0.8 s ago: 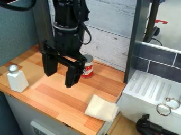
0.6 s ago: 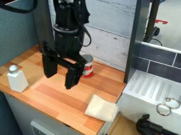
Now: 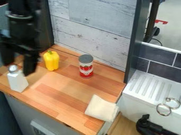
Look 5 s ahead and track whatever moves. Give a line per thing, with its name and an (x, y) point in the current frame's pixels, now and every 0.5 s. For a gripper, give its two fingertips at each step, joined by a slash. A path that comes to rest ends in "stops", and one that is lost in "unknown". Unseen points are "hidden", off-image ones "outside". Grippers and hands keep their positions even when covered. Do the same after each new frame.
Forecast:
white salt shaker: (17, 79) (17, 79) (17, 79) (17, 79) (17, 79) (15, 75) (18, 67) (56, 65) (71, 79) (75, 86) (75, 86)
black robot gripper: (8, 64)/(28, 74) (0, 65)/(5, 74) (0, 64)/(8, 73) (0, 64)/(12, 72) (0, 67)/(12, 74) (3, 69)/(13, 72) (6, 61)/(16, 63) (45, 57)/(54, 60) (61, 70)/(69, 74) (65, 78)/(74, 82) (56, 70)/(67, 75)

